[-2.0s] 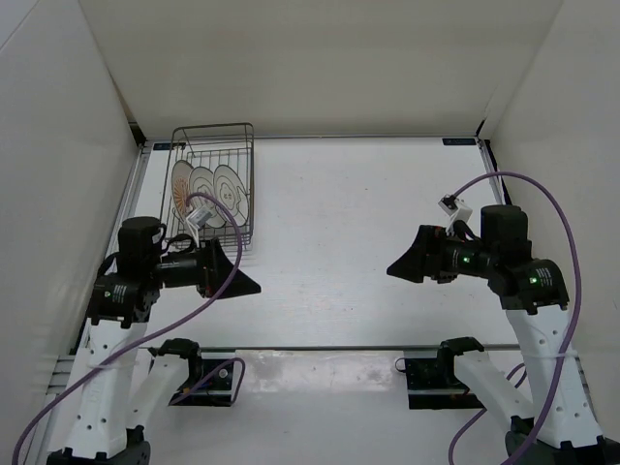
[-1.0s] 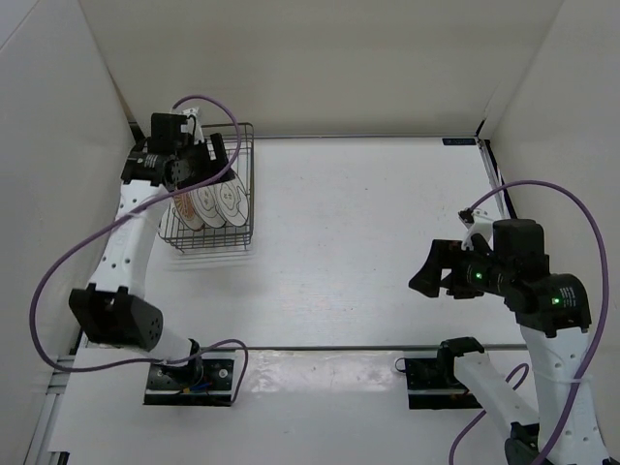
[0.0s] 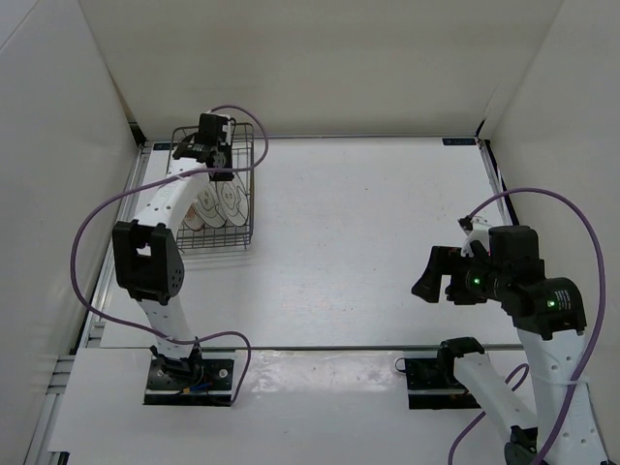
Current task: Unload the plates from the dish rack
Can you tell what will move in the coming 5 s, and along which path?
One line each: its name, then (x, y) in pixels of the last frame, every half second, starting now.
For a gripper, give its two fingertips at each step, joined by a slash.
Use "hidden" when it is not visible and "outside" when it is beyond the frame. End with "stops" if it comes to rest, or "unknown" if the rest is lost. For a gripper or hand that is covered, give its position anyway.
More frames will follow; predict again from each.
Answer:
white plate with dark rim: (231, 196) (233, 191) (238, 170) (282, 161) (337, 236) (343, 248) stops
robot's left gripper: (214, 176)/(225, 176) (222, 173)/(224, 173) (223, 138)/(225, 139) (261, 141)/(264, 141) (319, 214)/(321, 214) (321, 228)/(328, 228) (300, 221)/(321, 223) (192, 170)/(228, 165) (174, 190)/(209, 188) (180, 190)/(209, 188) (189, 195)/(198, 195)

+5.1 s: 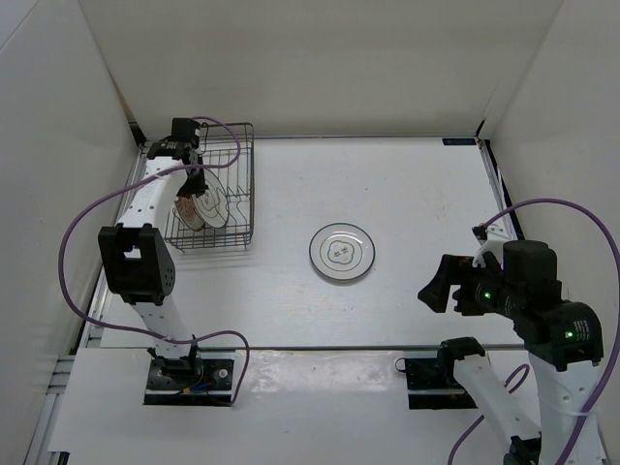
white plate with dark rim: (208, 197) (211, 187) (221, 157) (287, 173) (341, 234) (341, 243) (338, 247) stops
robot's left gripper: (189, 195)/(197, 195) (193, 192)/(196, 192) (196, 155)/(199, 155) (268, 175)/(271, 175) (317, 226)/(319, 226) (319, 233)/(323, 233) (303, 227)/(330, 231) (283, 197)/(314, 213) (160, 184)/(197, 177) (157, 194)/(184, 191) (168, 191)/(174, 191)

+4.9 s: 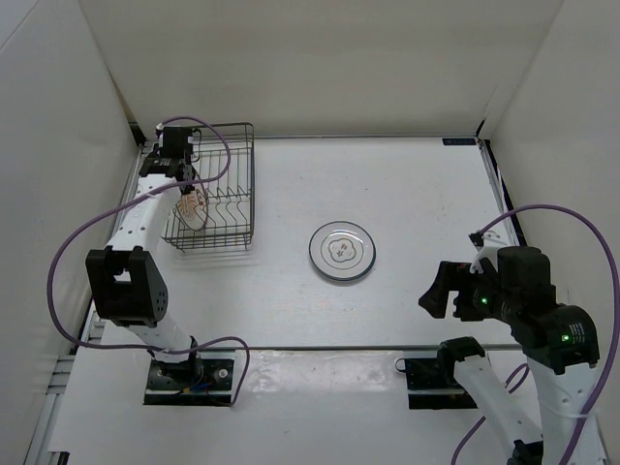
plate with orange sunburst pattern: (190, 196) (192, 181) (198, 147) (264, 199) (276, 300) (273, 312) (272, 310) stops
robot's left gripper: (167, 191)/(175, 190) (169, 190)/(171, 189) (167, 150)/(169, 150) (226, 192)/(228, 192) (245, 292)/(247, 292) (240, 302)/(243, 302) (238, 298)/(243, 298) (232, 290)/(241, 290) (233, 287)/(242, 287) (214, 261)/(233, 265) (192, 295)/(225, 302)
robot's right gripper: (419, 300)/(452, 299) (419, 300)/(452, 299) (419, 300)/(452, 299) (419, 300)/(452, 300) (420, 300)/(453, 300) (420, 300)/(453, 300) (420, 300)/(452, 301) (421, 301)/(453, 301) (422, 302)/(454, 302) (430, 292)/(465, 297) (422, 287)/(456, 292)

